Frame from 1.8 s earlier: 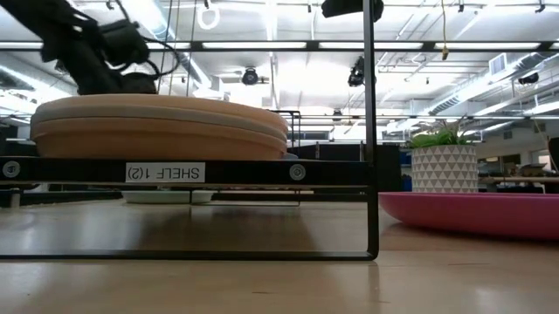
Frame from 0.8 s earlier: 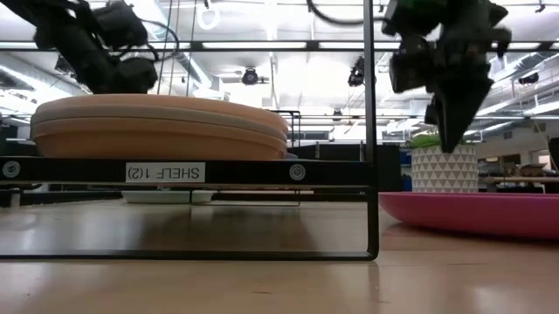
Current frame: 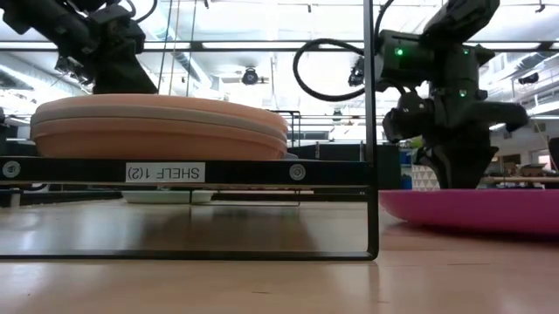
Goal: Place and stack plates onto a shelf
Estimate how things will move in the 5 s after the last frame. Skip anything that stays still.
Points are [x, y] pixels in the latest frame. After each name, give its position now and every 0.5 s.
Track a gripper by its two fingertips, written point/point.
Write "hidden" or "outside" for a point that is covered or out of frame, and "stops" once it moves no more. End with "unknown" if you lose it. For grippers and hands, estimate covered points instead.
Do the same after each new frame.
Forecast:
pink plate: [514, 211] [482, 190] [398, 142] [304, 110] [259, 117] [232, 135] [230, 150] stops
robot's left gripper: [152, 100]/[154, 90] [161, 86]/[163, 75] [160, 84]/[161, 72] [168, 78]/[169, 66] [168, 78]/[169, 66] [164, 72]/[163, 59] [154, 74]/[152, 60] stops
robot's right gripper: [460, 212]/[455, 213] [446, 194]/[445, 194] [425, 149]/[426, 150] [348, 115]/[349, 115] [295, 126]/[296, 126] [281, 144]/[287, 148] [281, 118]/[287, 123] [366, 76]/[364, 86] [553, 48]/[533, 63] outside outside

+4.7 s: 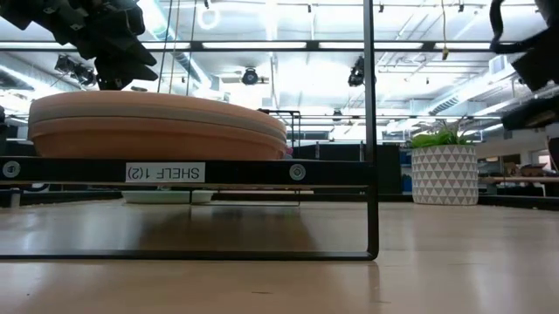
red plate: hidden hidden hidden [555, 140] [481, 125] [389, 107] [296, 88] [254, 106] [241, 128] [242, 138] [238, 138]
robot's left gripper: [154, 76]/[152, 62] [149, 83]/[147, 69] [150, 84]/[149, 71] [151, 83]/[151, 69] [152, 83]/[152, 69] [152, 83]/[152, 69] [154, 80]/[154, 66] [154, 80]/[154, 66] [154, 80]/[154, 66] [155, 79]/[155, 66] [163, 73]/[163, 60]
robot's right gripper: outside outside outside outside [495, 130]/[495, 130] [413, 112]/[413, 112] [345, 114]/[345, 114] [311, 125]/[311, 125] [297, 136]/[297, 137] [301, 141]/[301, 141] [295, 136]/[298, 138]

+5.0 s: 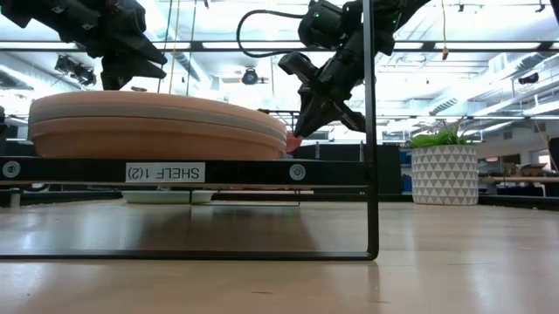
red plate: [238, 138] [231, 149] stops
robot's left gripper: [163, 73]/[163, 60] [167, 86]/[170, 75] [163, 92]/[167, 80] [161, 95]/[165, 83] [162, 90]/[165, 77] [119, 83]/[121, 67] [42, 90]/[33, 69] outside outside outside outside
robot's right gripper: [295, 136]/[298, 138] [294, 109]/[299, 118] [320, 127]/[323, 130] [317, 125]/[320, 127] [311, 116]/[313, 118] [310, 102]/[313, 103] [313, 106]/[316, 107] [312, 105]/[315, 107] [310, 102]/[313, 103] stops

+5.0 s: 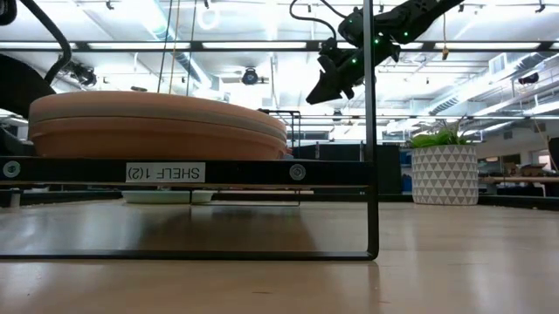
dark green plate: hidden hidden hidden [168, 48] [200, 86] [224, 115] hidden hidden hidden hidden hidden
robot's left gripper: outside outside outside [112, 69]/[114, 67] [153, 115]/[154, 114] [172, 127]/[174, 126] [168, 129]/[179, 123] [150, 131]/[162, 127] [151, 139]/[155, 138] [142, 159]/[143, 158] [156, 154]/[157, 153]

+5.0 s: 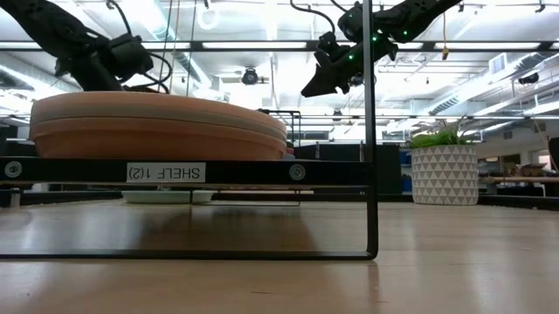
light green plate: [168, 195] [168, 195] [168, 195] [150, 185] hidden [210, 64] [218, 54] [220, 18] [160, 7] [131, 18] [152, 58]
robot's left gripper: [156, 154]/[157, 153] [148, 161]/[151, 162] [141, 186]/[142, 189] [139, 198]/[138, 199] [155, 148]/[155, 148] [199, 63]/[200, 63] [209, 27]/[209, 27] outside outside outside [47, 38]/[39, 37]
robot's right gripper: [302, 92]/[304, 94] [302, 92]/[304, 94] [301, 90]/[303, 92] [300, 89]/[302, 92] [300, 89]/[302, 92] [301, 90]/[303, 92] [304, 93]/[307, 95] [310, 96]/[313, 98] [301, 95]/[304, 97] [296, 90]/[299, 92] [303, 77]/[305, 80]

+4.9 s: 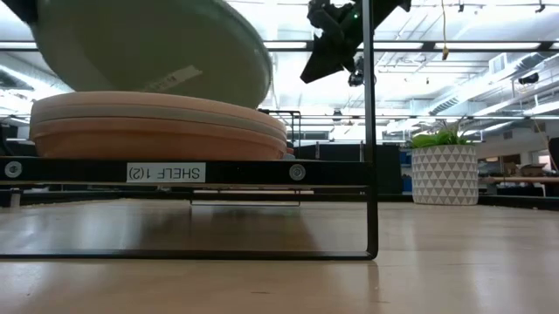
light green plate: [150, 50] [160, 90] [157, 94] [167, 96] stops
black metal shelf: [166, 131] [166, 131] [166, 131] [187, 131] stops
robot's left gripper: [36, 18]/[28, 16] [45, 93]/[36, 92] [54, 79]/[30, 76] [76, 48]/[31, 33] [71, 48]/[39, 41] [97, 29]/[96, 28] [104, 38]/[104, 37] [119, 32]/[119, 32] [114, 80]/[114, 80] [112, 96]/[112, 96] [117, 86]/[117, 86]
robot's right gripper: [301, 80]/[304, 83] [302, 73]/[305, 75] [301, 71]/[304, 74] [303, 71]/[305, 75] [303, 72]/[306, 75] [324, 41]/[327, 45] [340, 13]/[343, 18] outside [363, 17]/[363, 17] [404, 39]/[404, 40] [416, 65]/[416, 65]

